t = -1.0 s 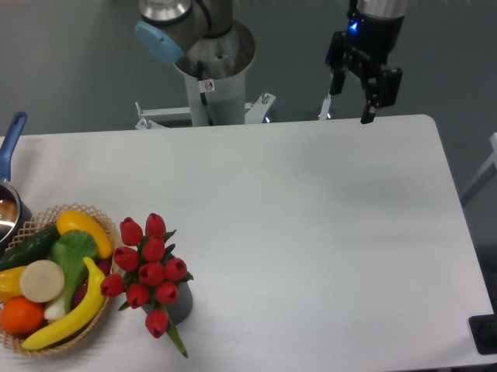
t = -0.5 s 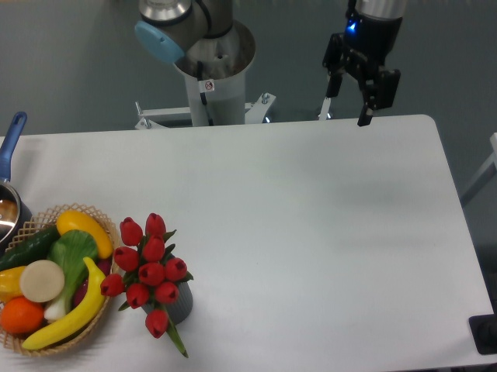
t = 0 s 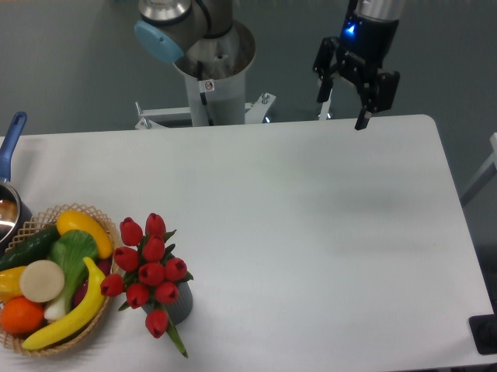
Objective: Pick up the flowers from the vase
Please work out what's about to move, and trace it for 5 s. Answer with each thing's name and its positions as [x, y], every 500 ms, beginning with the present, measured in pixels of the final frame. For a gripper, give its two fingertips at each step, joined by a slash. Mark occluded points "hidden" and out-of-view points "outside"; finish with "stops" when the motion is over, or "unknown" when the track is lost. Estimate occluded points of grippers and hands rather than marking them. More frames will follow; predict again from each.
gripper: [358, 127]/[323, 102] [348, 138]/[303, 115] [343, 163]/[291, 144] [315, 193]/[263, 170] [283, 216]/[238, 191] [224, 242]/[188, 206] [213, 259]/[179, 218] [216, 271]/[183, 230] [202, 277]/[171, 235] [193, 286]/[164, 244] [181, 291]/[154, 247]

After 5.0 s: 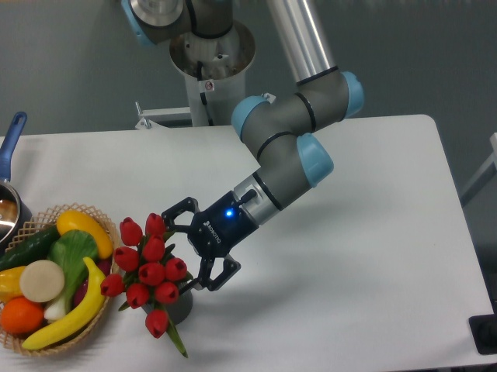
red tulip bouquet: [149, 276] [149, 276] [149, 276] [144, 274] [142, 270] [139, 259] [136, 244] [142, 231] [147, 219] [167, 211] [267, 195]
gripper: [181, 291]/[154, 247] [173, 298]/[147, 255] [164, 299]/[139, 255] [151, 291]/[138, 267] [152, 288]/[140, 267] [147, 280]/[135, 258] [142, 266]/[128, 243] [150, 259]/[134, 234] [150, 255]/[132, 229] [159, 250]/[138, 223] [251, 236]/[225, 213]

